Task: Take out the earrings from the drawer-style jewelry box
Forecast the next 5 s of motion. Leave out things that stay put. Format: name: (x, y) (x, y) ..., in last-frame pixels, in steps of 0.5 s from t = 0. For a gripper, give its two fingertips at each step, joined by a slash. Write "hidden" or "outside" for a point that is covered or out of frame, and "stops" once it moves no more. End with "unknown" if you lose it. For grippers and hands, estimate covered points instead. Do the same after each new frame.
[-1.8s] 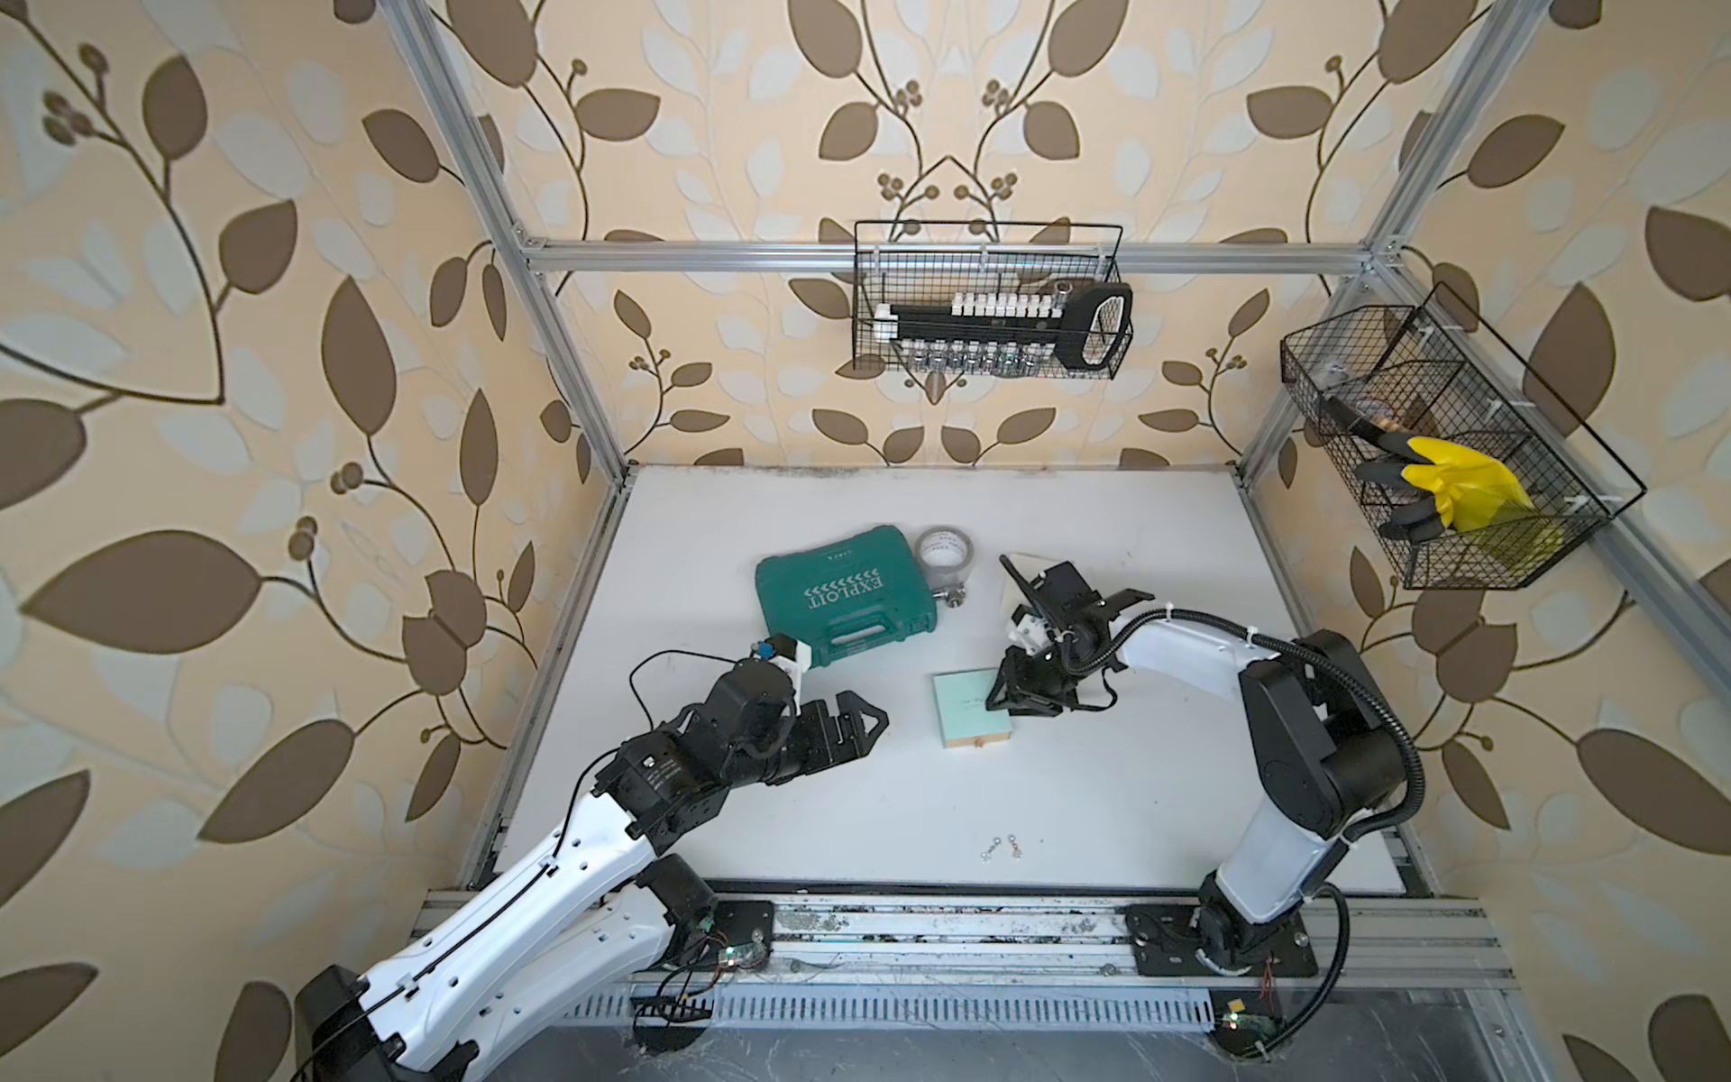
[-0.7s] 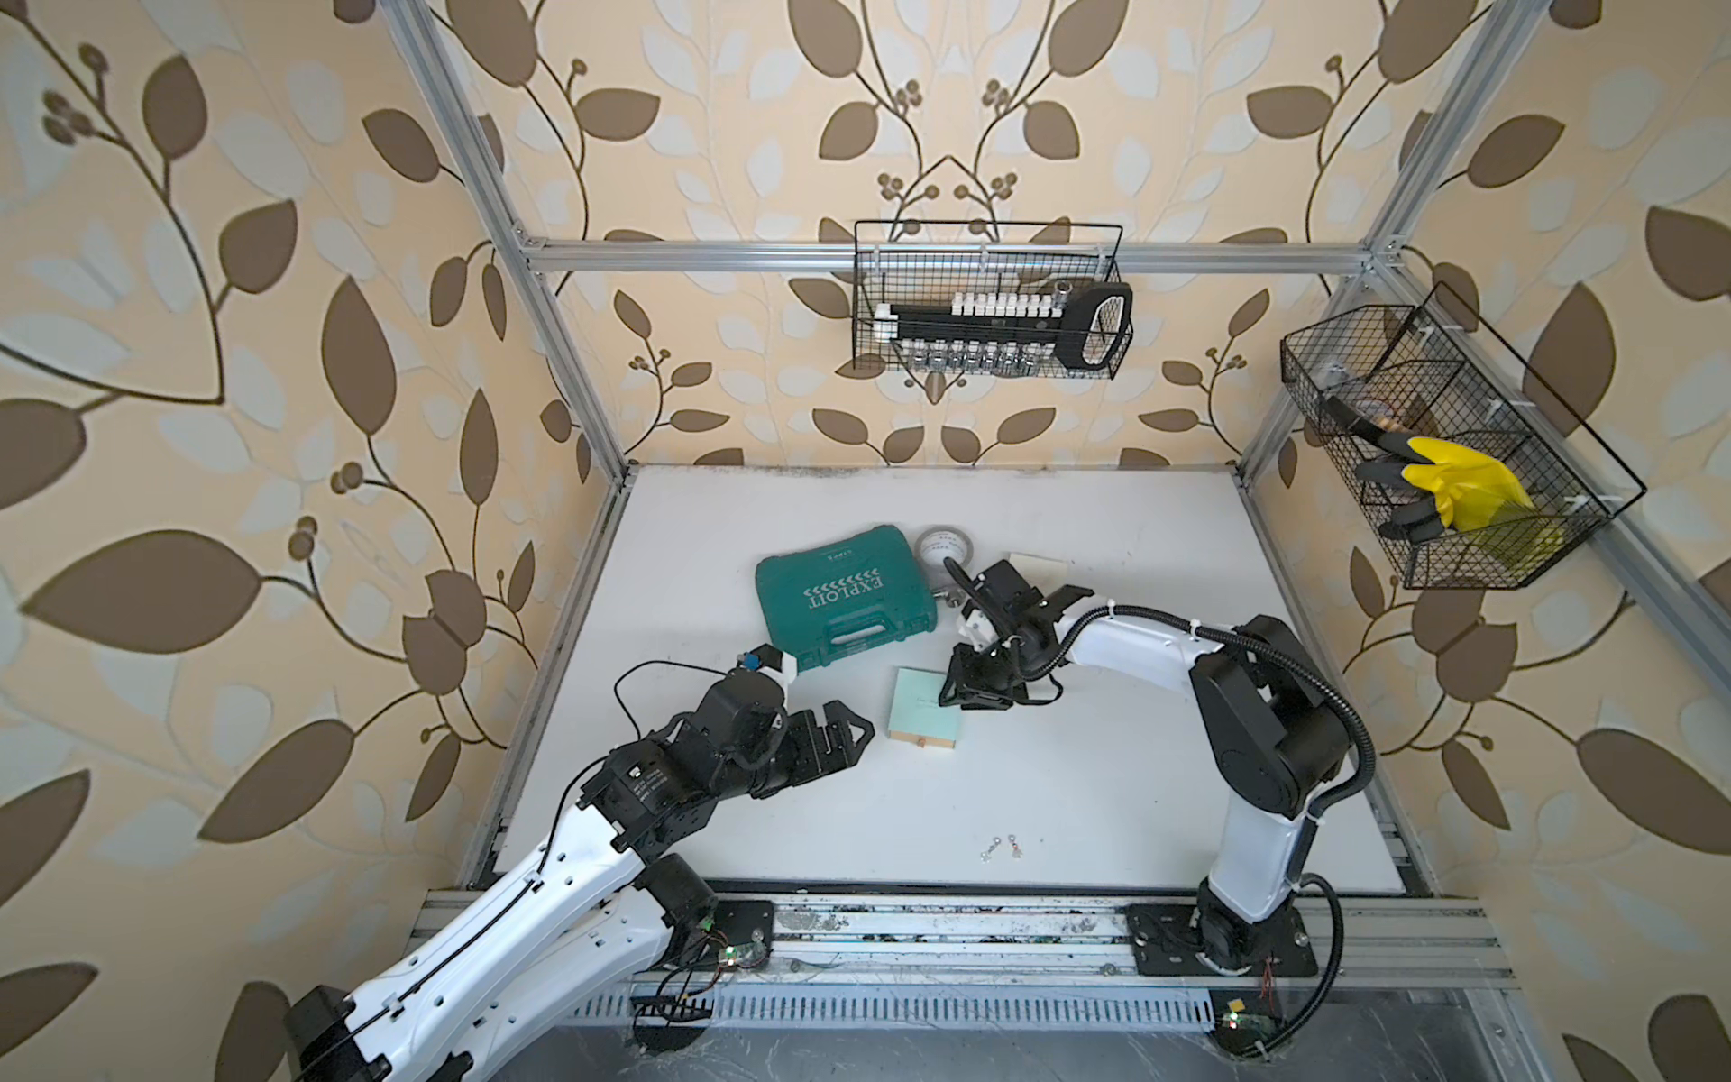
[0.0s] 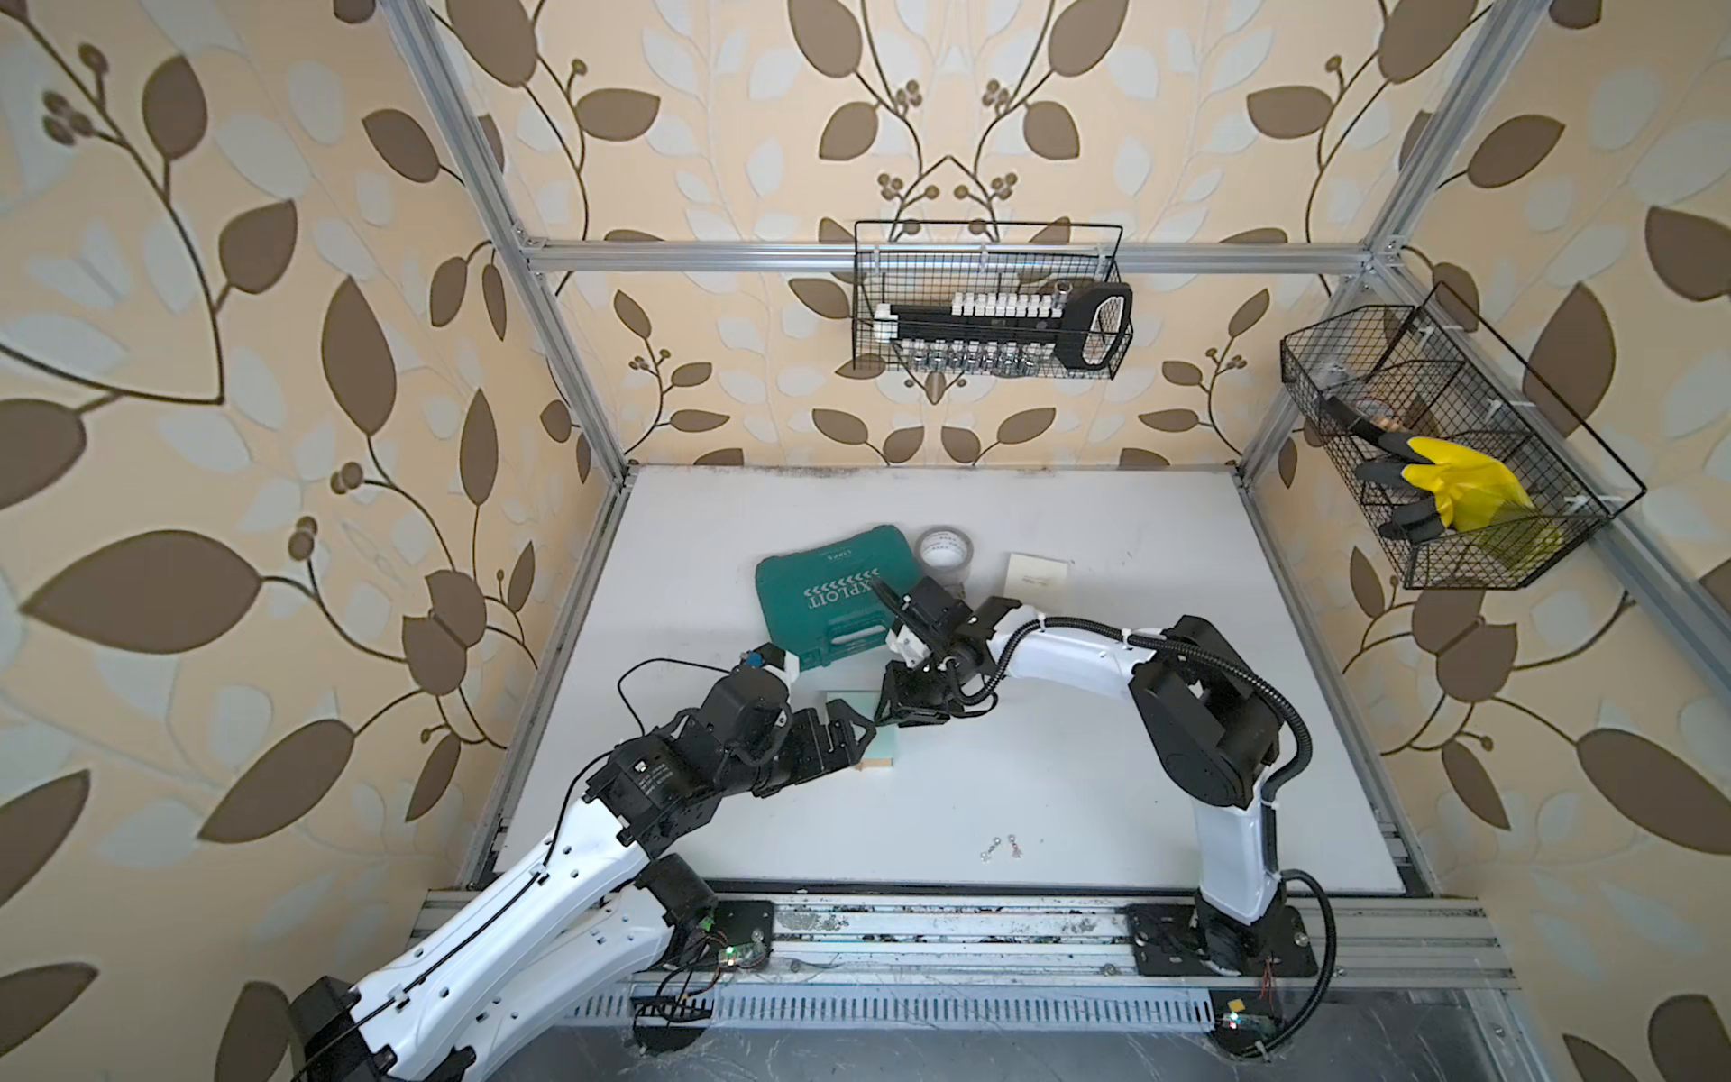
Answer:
cream drawer-style jewelry box: (1033, 590) (1033, 590) (1033, 590) (1033, 590) (1031, 603) (1029, 617) (1036, 646) (1044, 672) (1040, 685) (1016, 691) (998, 695)
robot's left gripper: (812, 753)/(872, 730) (863, 704)/(923, 682) (923, 661)/(979, 639) (933, 650)/(988, 626) (909, 645)/(966, 623) (891, 624)/(948, 602) (900, 631)/(957, 610) (946, 666)/(1004, 654) (971, 691)/(1028, 673) (956, 688)/(1011, 660) (941, 702)/(987, 654)
robot's right gripper: (877, 720)/(898, 723) (997, 598)/(1023, 609) (1062, 563)/(1088, 579) (1032, 535)/(1065, 549) (1003, 546)/(1036, 556) (1001, 567)/(1033, 572) (1016, 608)/(1046, 611) (1040, 650)/(1075, 661) (1043, 664)/(1080, 684) (1000, 700)/(1038, 718) (1024, 674)/(1059, 688)

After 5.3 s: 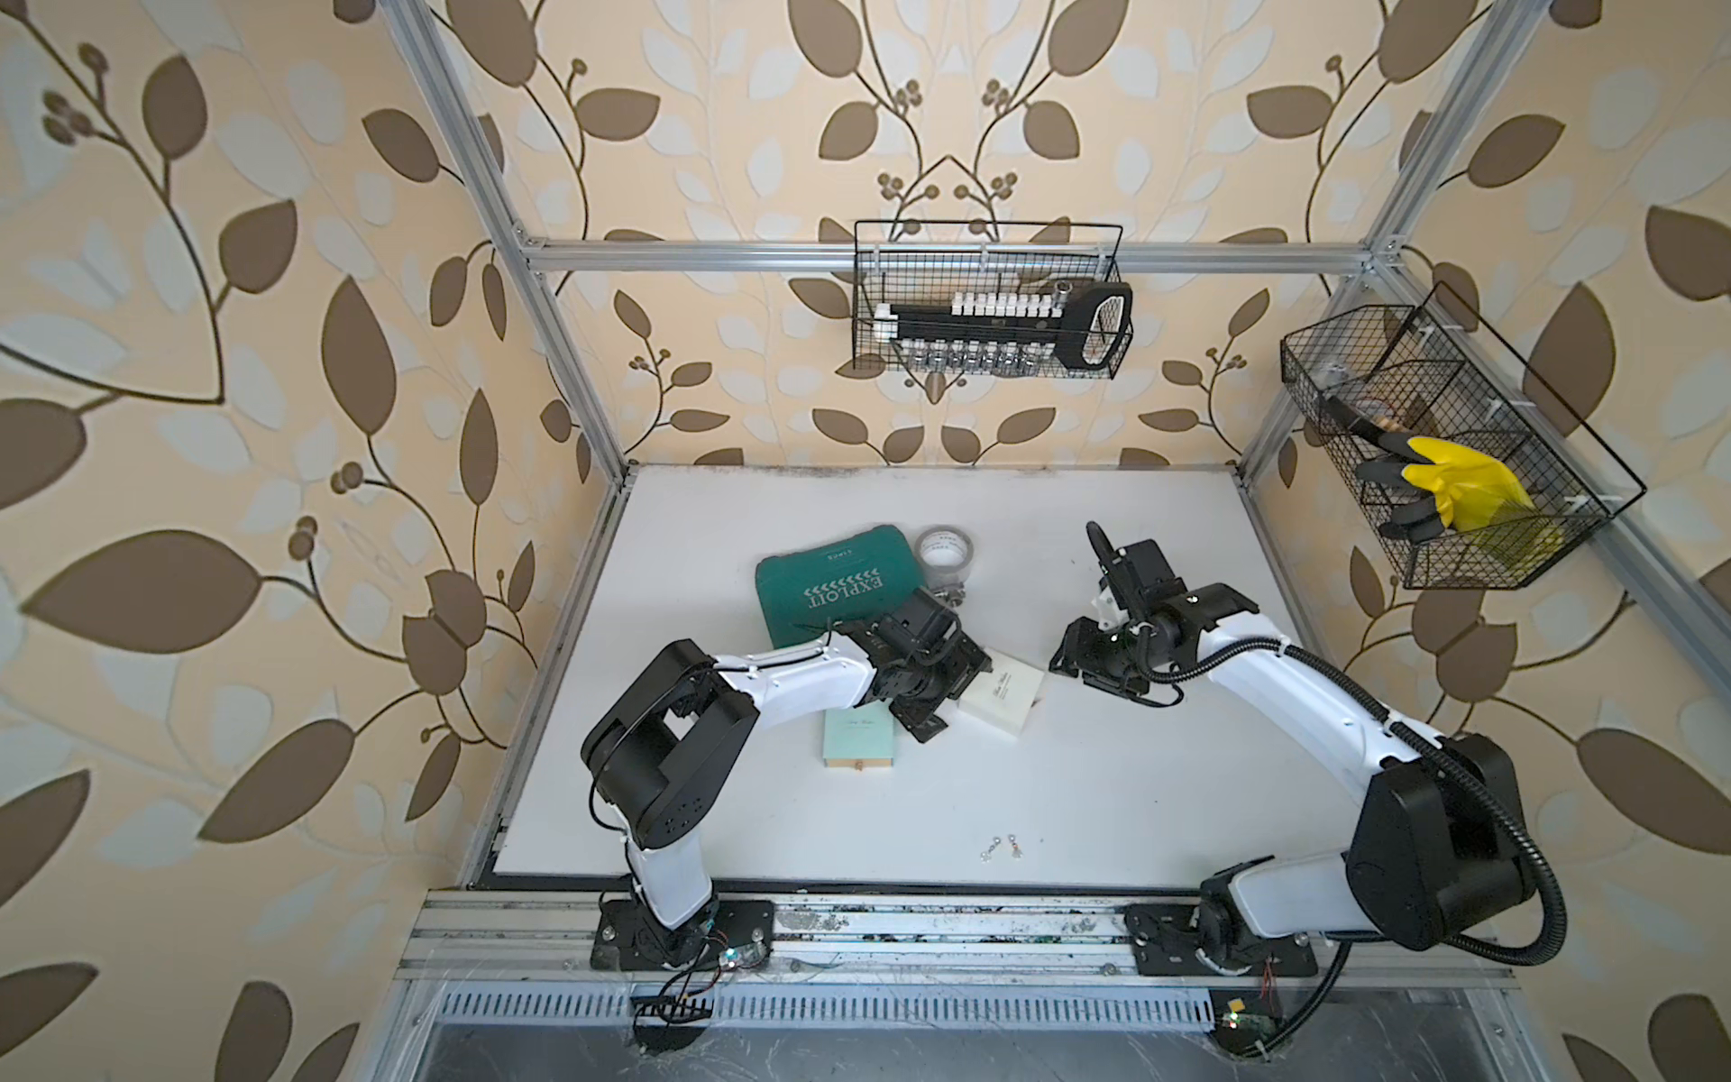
cream drawer-style jewelry box: (998, 695) (1015, 684) (1032, 671) (1049, 657) (1057, 652) stops
robot's left gripper: (946, 722)/(989, 670) (973, 706)/(1008, 662) (1003, 669)/(1032, 643) (1016, 661)/(1039, 648) (1021, 646)/(1046, 634) (1012, 665)/(1040, 649) stops
robot's right gripper: (1051, 667)/(1083, 680) (1056, 705)/(1083, 715) (1066, 719)/(1087, 725) (1082, 700)/(1096, 704) (1079, 697)/(1092, 702) (1066, 681)/(1079, 684) (1059, 676)/(1071, 680) stops

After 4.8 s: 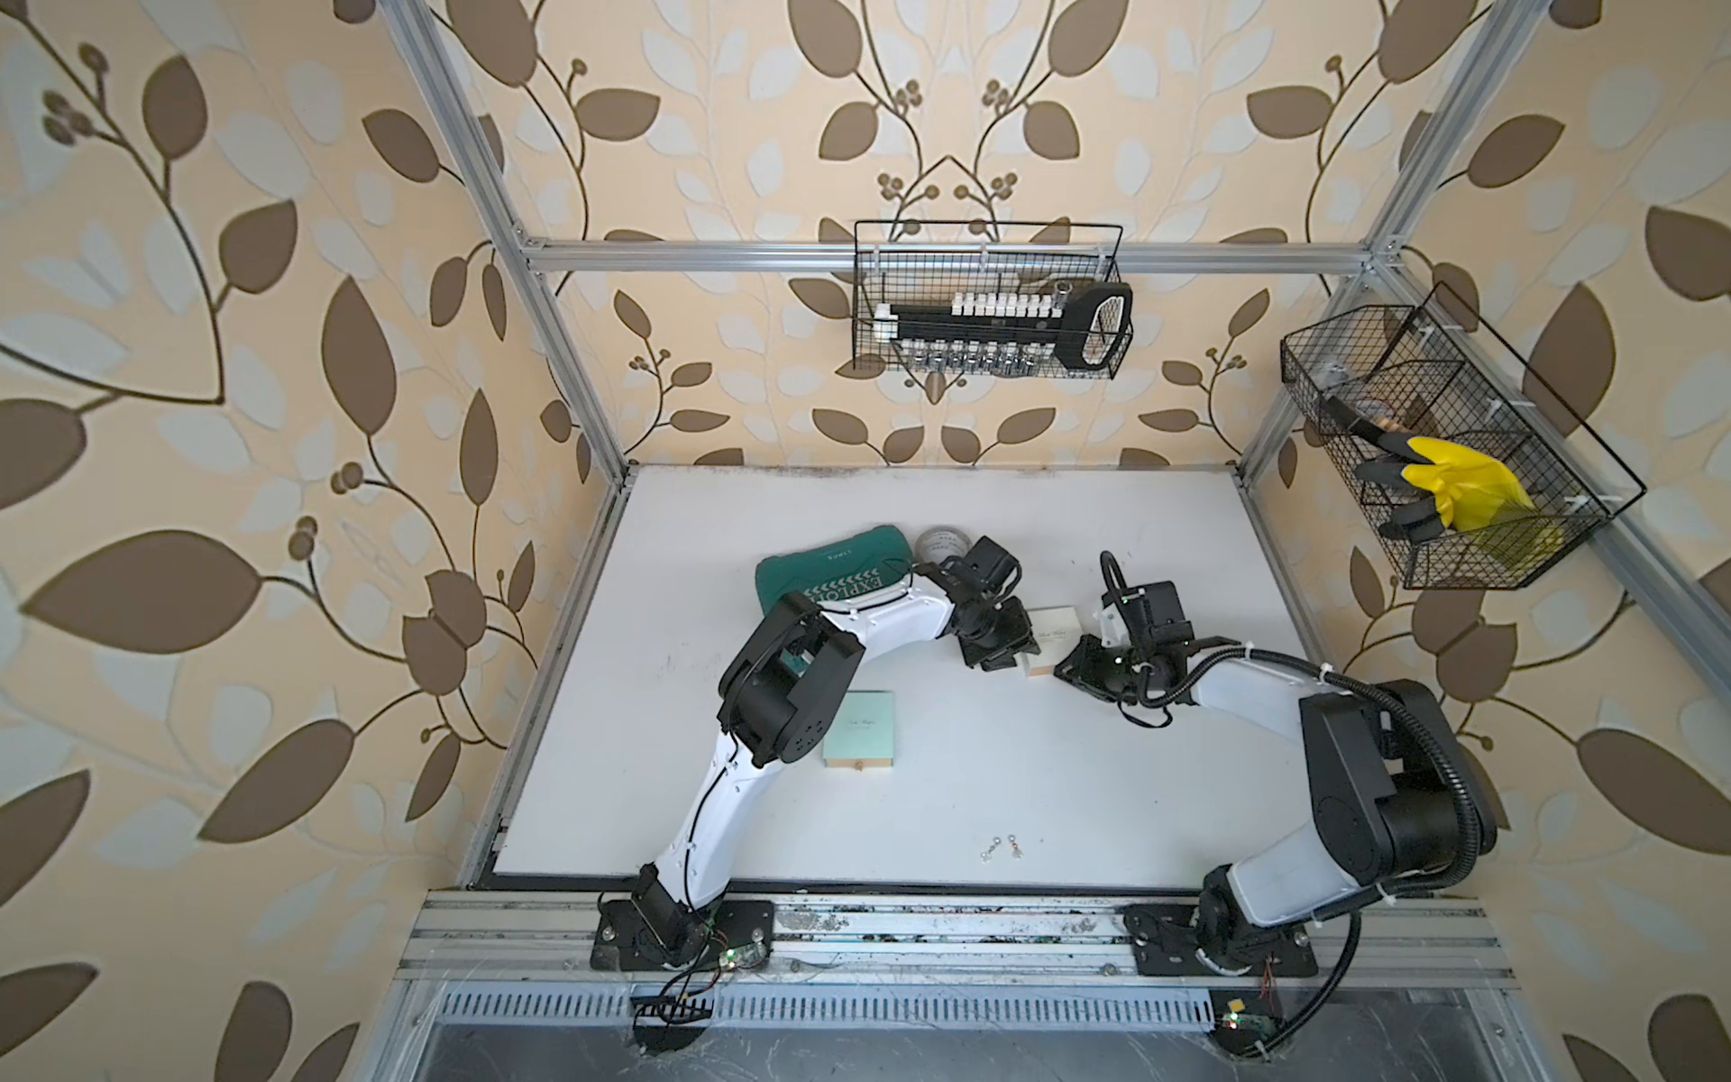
robot's right gripper: (1055, 671)/(1066, 676) (1056, 674)/(1064, 678) (1057, 672)/(1060, 674) (1058, 674)/(1059, 675) (1065, 683)/(1065, 683) (1070, 700)/(1071, 700) (1069, 715)/(1078, 719) (1078, 702)/(1099, 709) (1064, 689)/(1075, 692) (1052, 686)/(1062, 688) (1051, 688)/(1061, 690)

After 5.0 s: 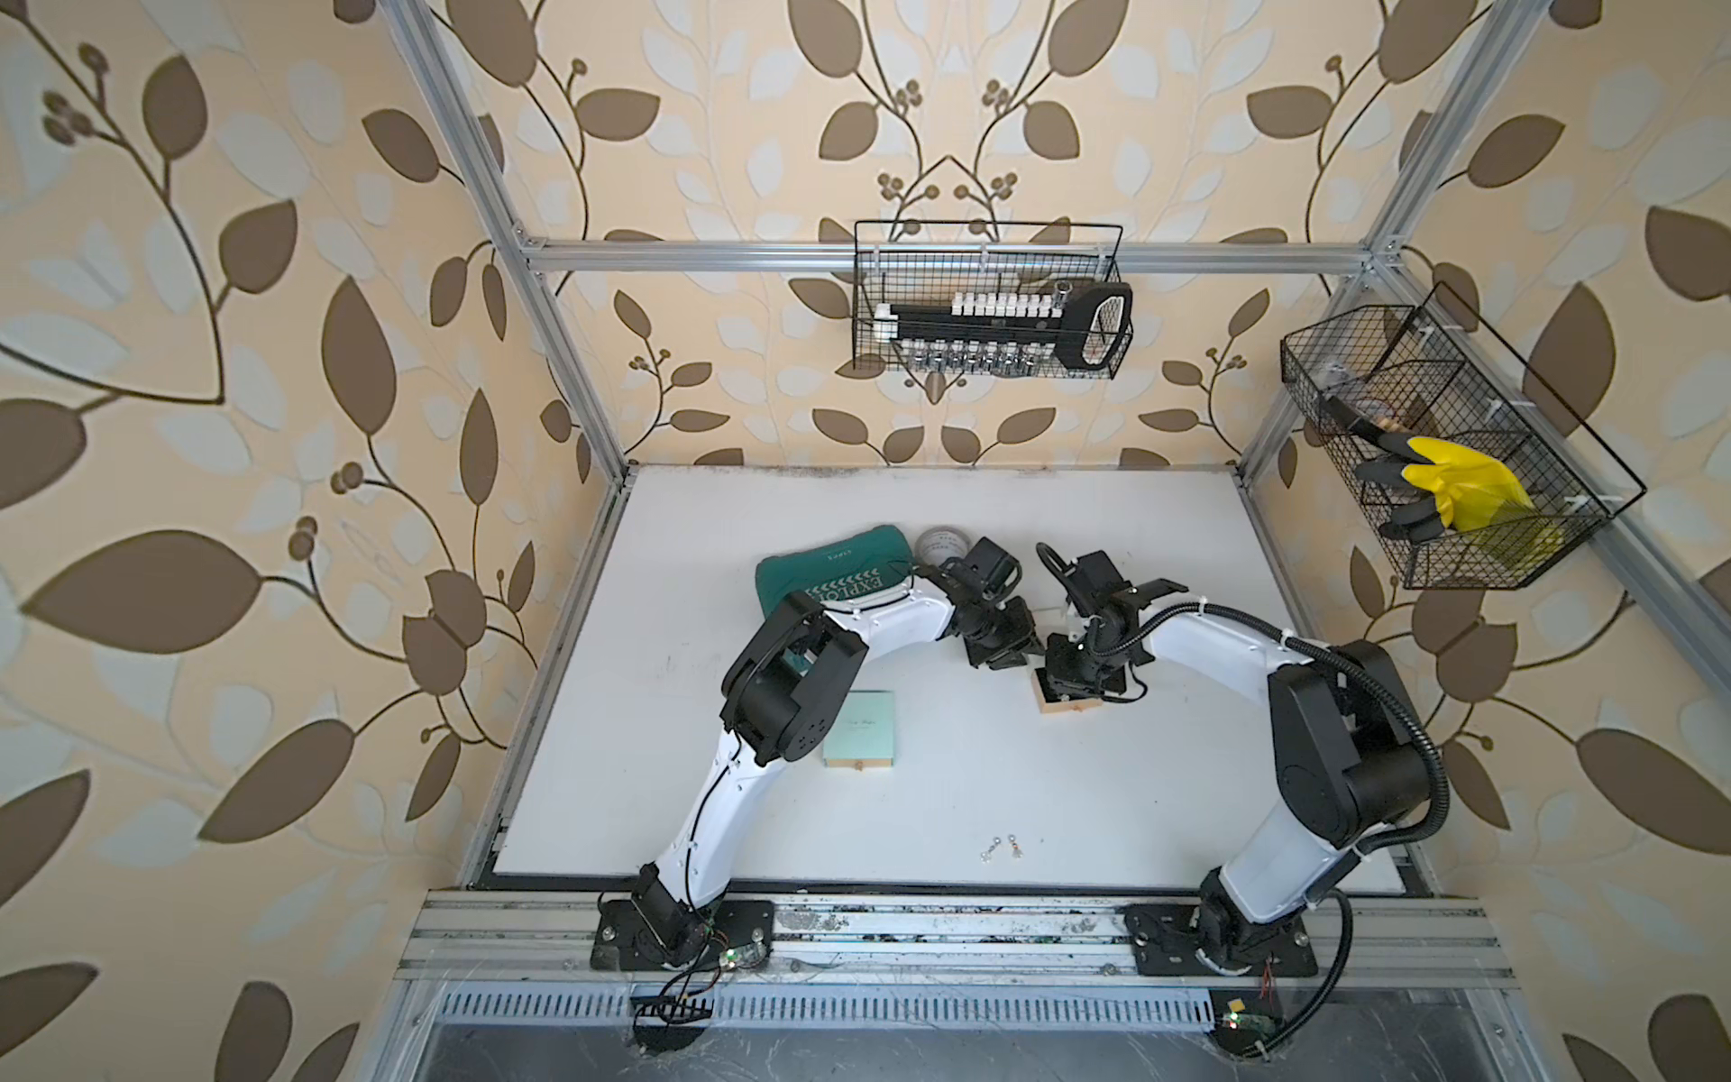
small silver earring: (1060, 687) hidden hidden hidden hidden (1057, 768) stops
robot's right gripper: (1051, 688)/(1061, 690) (1053, 689)/(1057, 689) (1057, 684)/(1059, 684) (1065, 691)/(1067, 692) (1063, 760)/(1067, 760) (1053, 766)/(1062, 766) (1056, 726)/(1077, 728) (1073, 673)/(1086, 674) stops

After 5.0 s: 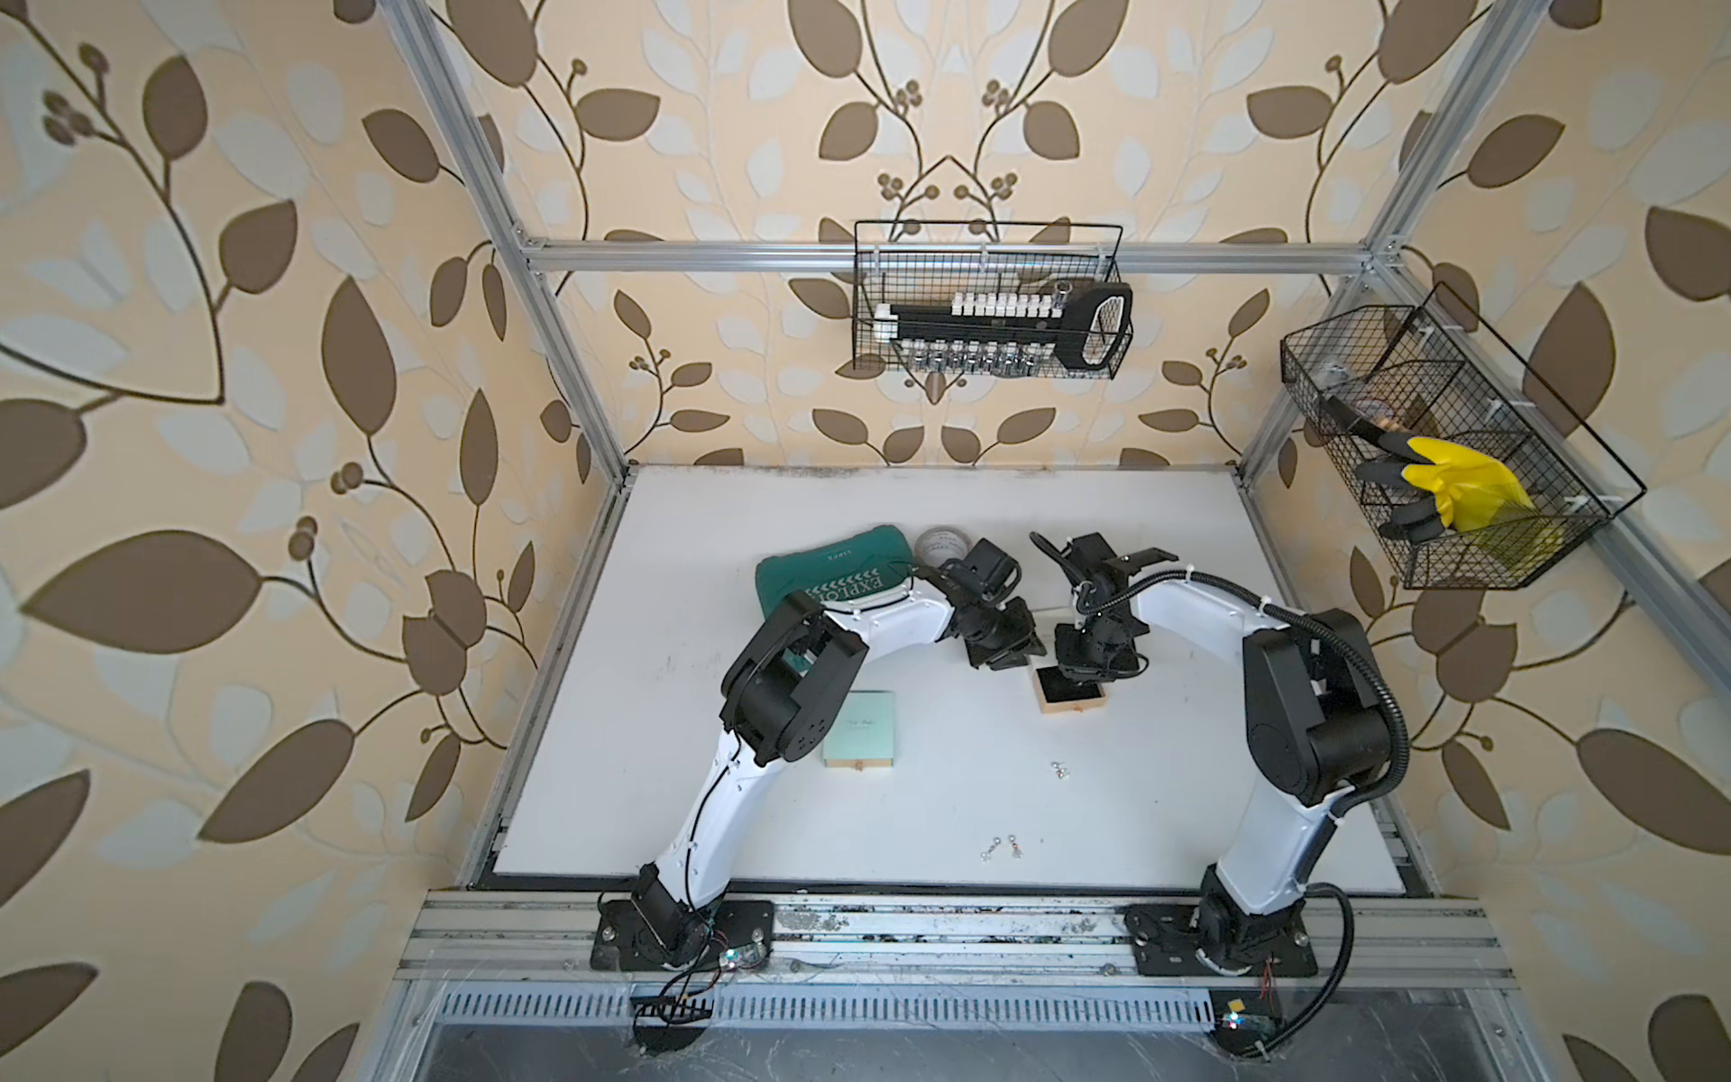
small silver earring: (1077, 676) (1077, 676) hidden hidden hidden hidden (1071, 771) stops
robot's left gripper: (1029, 662)/(1046, 652) (1029, 662)/(1046, 652) (1029, 662)/(1046, 652) (1029, 662)/(1046, 652) (1029, 662)/(1046, 652) (1028, 662)/(1046, 652) (1012, 664)/(1036, 651) (985, 631)/(1014, 611) (998, 615)/(1024, 597) (1015, 616)/(1031, 604) (1018, 616)/(1033, 606)
robot's right gripper: (1072, 681)/(1082, 681) (1074, 683)/(1080, 683) (1077, 680)/(1081, 680) (1084, 674)/(1088, 675) (1089, 733)/(1094, 733) (1078, 766)/(1084, 767) (1068, 770)/(1078, 771) (1075, 749)/(1094, 751) (1081, 718)/(1097, 723) (1079, 711)/(1091, 715) (1071, 695)/(1081, 699)

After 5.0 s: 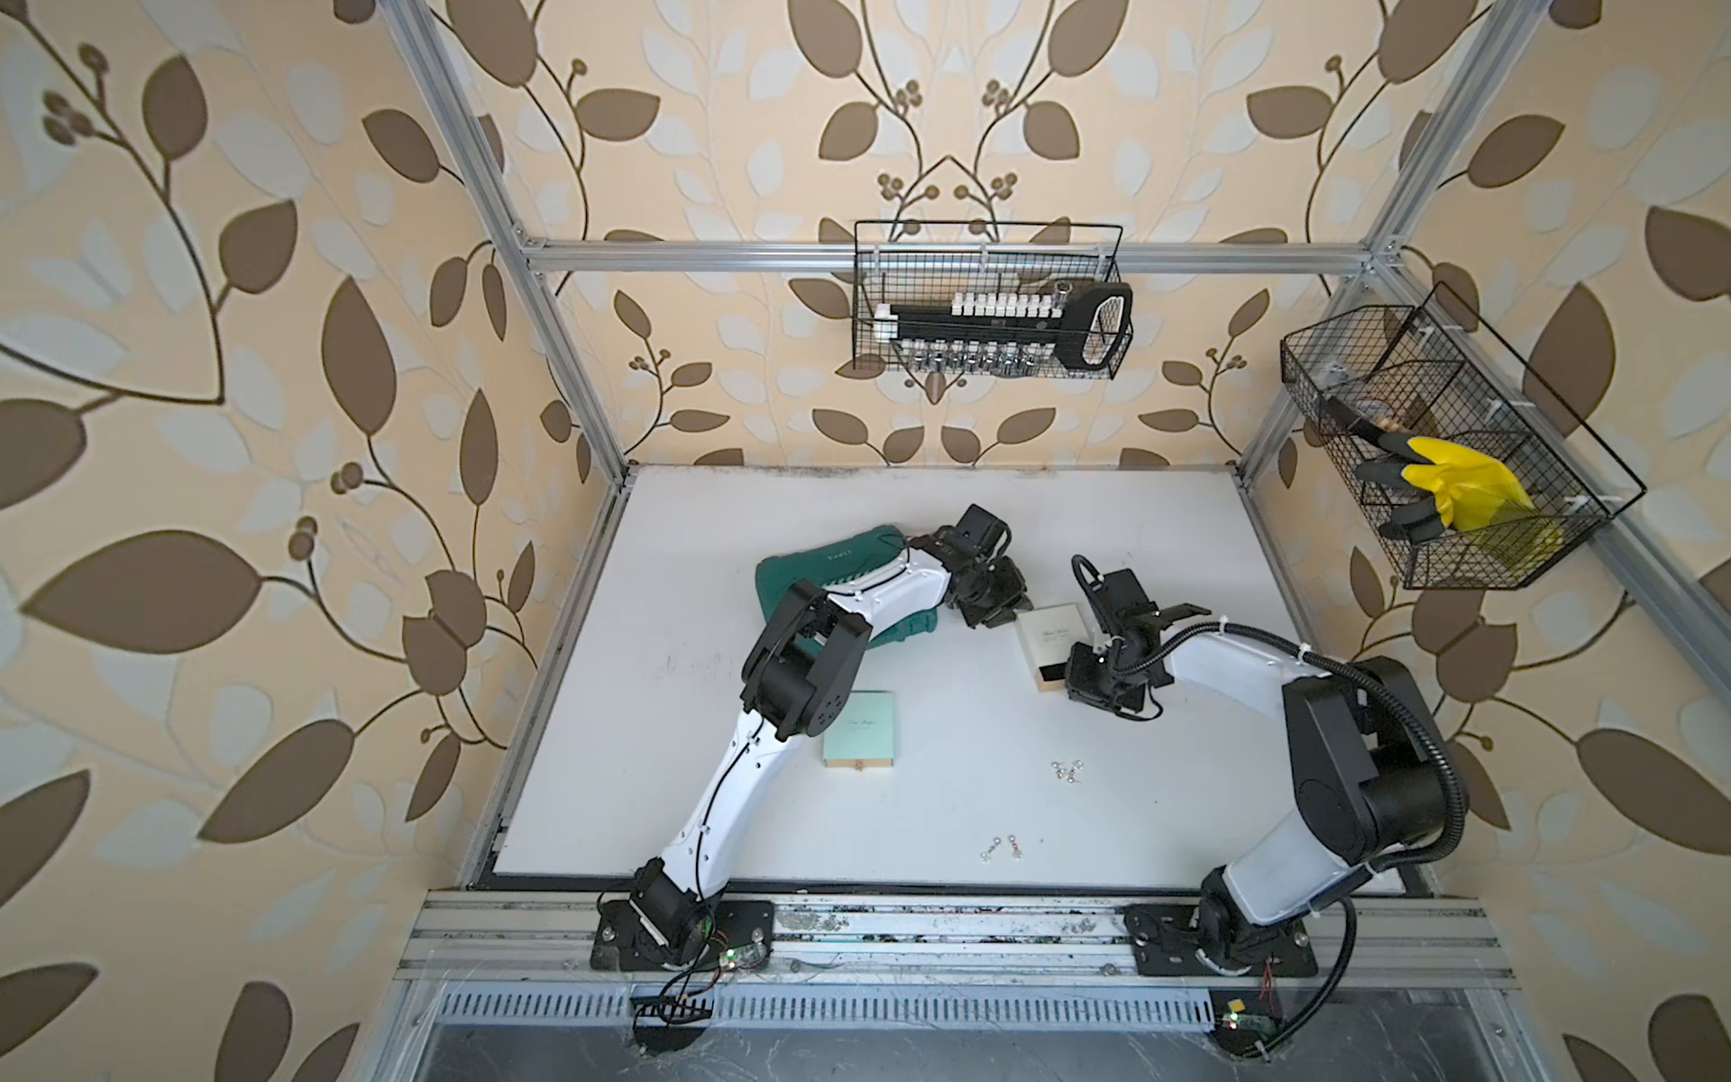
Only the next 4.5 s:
robot's left gripper: (1018, 616)/(1033, 606) (1022, 618)/(1037, 608) (1011, 627)/(1035, 612) (954, 641)/(993, 620) (811, 695)/(880, 670) (675, 668)/(747, 647) (686, 644)/(751, 637) (687, 656)/(753, 648) (680, 634)/(745, 623) (680, 635)/(745, 623)
robot's right gripper: (1071, 695)/(1081, 699) (1062, 678)/(1072, 682) (1065, 667)/(1077, 672) (1092, 648)/(1115, 657) (1120, 662)/(1191, 688) (1152, 633)/(1225, 657) (1144, 625)/(1215, 636) (1134, 627)/(1201, 634) (1132, 612)/(1200, 620) (1132, 612)/(1200, 620)

